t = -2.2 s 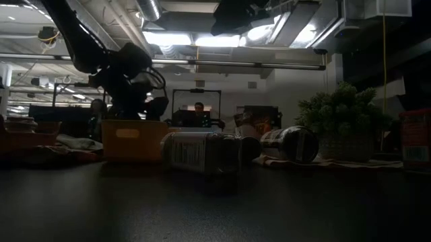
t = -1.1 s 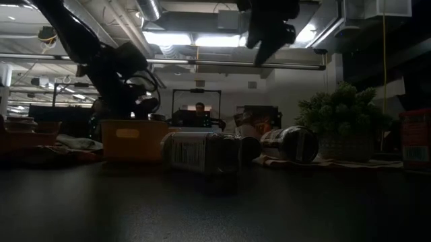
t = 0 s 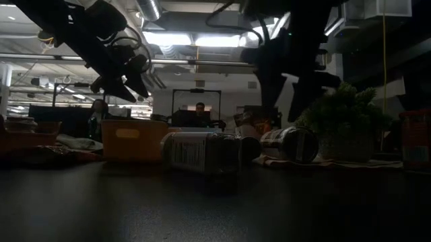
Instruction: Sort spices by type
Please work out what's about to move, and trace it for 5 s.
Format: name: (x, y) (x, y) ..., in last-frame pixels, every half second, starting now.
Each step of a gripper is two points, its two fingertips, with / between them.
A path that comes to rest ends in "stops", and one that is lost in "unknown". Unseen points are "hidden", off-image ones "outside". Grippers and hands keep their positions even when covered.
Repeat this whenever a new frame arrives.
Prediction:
dark spice jar with black lid: (242, 149) (242, 149) (242, 149) (240, 149) (236, 149) stops
robot's left gripper: (137, 101)/(148, 97) (136, 101)/(147, 98) (136, 102)/(147, 98) (136, 102)/(147, 98) (136, 102)/(146, 99) (138, 99)/(147, 96) (122, 75)/(127, 67) (112, 73)/(110, 62) (112, 89)/(105, 79) (109, 95)/(103, 86) (98, 115)/(90, 109)
robot's right gripper: (265, 118)/(289, 123) (267, 136)/(292, 137) (269, 144)/(294, 144) (275, 145)/(299, 146) (273, 150)/(294, 150) (269, 149)/(291, 149) stops

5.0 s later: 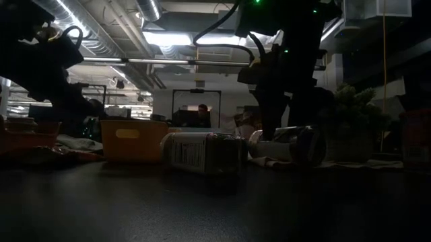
glass spice jar with tan lid: (288, 146) (287, 146) (284, 146) (279, 146) (278, 146) (282, 146) (282, 145) (274, 144) (263, 136) (232, 101) (202, 81)
robot's left gripper: (98, 115)/(90, 109) (98, 115)/(90, 109) (98, 115)/(90, 109) (98, 115)/(90, 109) (98, 115)/(90, 109) (98, 115)/(90, 109) (98, 115)/(90, 109) (98, 115)/(90, 109) (97, 115)/(91, 108) (112, 89)/(106, 77) (127, 64)/(129, 52)
robot's right gripper: (268, 149)/(290, 148) (262, 151)/(292, 150) (247, 145)/(278, 148) (235, 139)/(268, 146) (231, 137)/(262, 145) (241, 138)/(261, 147) (258, 145)/(266, 148) (261, 148)/(267, 148) (248, 143)/(256, 145) (212, 92)/(223, 96) (183, 68)/(197, 70)

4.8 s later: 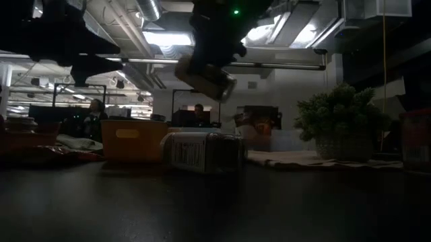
glass spice jar with tan lid: (205, 79) (197, 83) (194, 92) (196, 104) (197, 115) (197, 125) (199, 128) stops
robot's left gripper: (122, 66)/(120, 53) (136, 76)/(143, 68) (160, 93)/(171, 90) (175, 98)/(187, 97) (175, 101)/(187, 100) (172, 106)/(183, 106) (172, 106)/(183, 106) (172, 105)/(183, 105) (172, 105)/(183, 105) (174, 103)/(185, 102) (171, 89)/(181, 88)
robot's right gripper: (190, 74)/(204, 76) (180, 72)/(193, 75) (183, 84)/(195, 86) (194, 95)/(205, 96) (189, 110)/(200, 111) (191, 117)/(202, 117) (190, 117)/(203, 117) (189, 122)/(201, 121) (190, 119)/(201, 118) (199, 110)/(209, 109) (203, 103)/(213, 102)

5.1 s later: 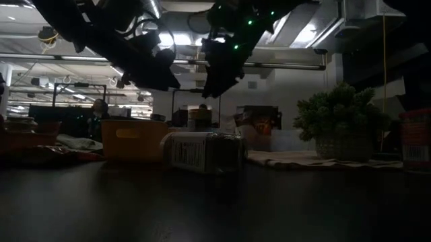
dark spice jar with black lid: (234, 149) (234, 149) (234, 149) (234, 149) (234, 149) (237, 148) (242, 148) (226, 130) (203, 107) (189, 96) (176, 88)
robot's left gripper: (169, 89)/(180, 87) (169, 80)/(178, 77) (165, 87)/(174, 85) (163, 90)/(172, 88) (161, 92)/(171, 90) (161, 92)/(171, 90) (161, 92)/(171, 89) (162, 90)/(171, 87) (166, 60)/(168, 51) (158, 68)/(154, 59) (158, 66)/(152, 57)
robot's right gripper: (205, 98)/(214, 98) (234, 86)/(236, 91) (258, 103)/(235, 99) (249, 126)/(223, 114) (248, 153)/(220, 139) (250, 162)/(221, 148) (244, 159)/(226, 150) (219, 138)/(208, 130) (190, 104)/(186, 98) (175, 92)/(176, 89) (161, 80)/(166, 81)

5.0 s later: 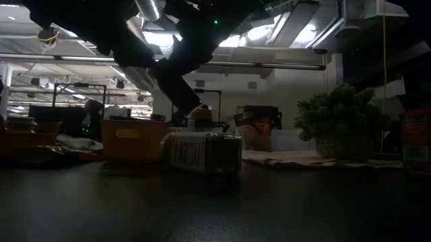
dark spice jar with black lid: (176, 88) (168, 83) (165, 82) (164, 82) (164, 84) (164, 87) (160, 80) (143, 95) (134, 118) (136, 132) (137, 133)
robot's left gripper: (158, 66)/(152, 57) (158, 66)/(152, 57) (158, 66)/(152, 57) (157, 65)/(153, 58) (157, 66)/(153, 58) (157, 71)/(155, 65) (157, 69)/(159, 64) (138, 72)/(141, 70) (132, 103)/(137, 102) (137, 117)/(143, 118) (136, 118)/(143, 118)
robot's right gripper: (161, 80)/(166, 81) (152, 70)/(159, 74) (149, 65)/(156, 71) (149, 66)/(156, 71) (151, 69)/(162, 74) (166, 64)/(175, 68) (206, 36)/(211, 43) (228, 54)/(232, 61) (226, 91)/(233, 100) (231, 104)/(238, 112) (231, 104)/(238, 111)

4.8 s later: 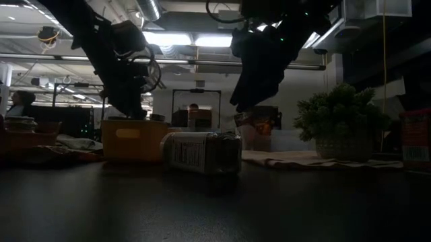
red spice tin with barcode: (418, 141) (418, 141) (418, 141) (418, 141) (418, 141) (418, 141) (418, 141) (418, 141) (418, 141) (415, 140) (407, 141)
robot's left gripper: (135, 119)/(142, 119) (134, 117)/(142, 117) (129, 111)/(135, 111) (115, 110)/(121, 111) (106, 91)/(112, 88) (112, 78)/(115, 73) (130, 74)/(128, 68) (130, 73)/(128, 68) (129, 73)/(129, 66) (128, 72)/(128, 63) (128, 72)/(128, 62)
robot's right gripper: (231, 104)/(238, 112) (231, 103)/(237, 112) (231, 99)/(238, 112) (234, 89)/(244, 109) (238, 79)/(255, 105) (250, 76)/(269, 106) (308, 32)/(317, 65) outside outside outside outside

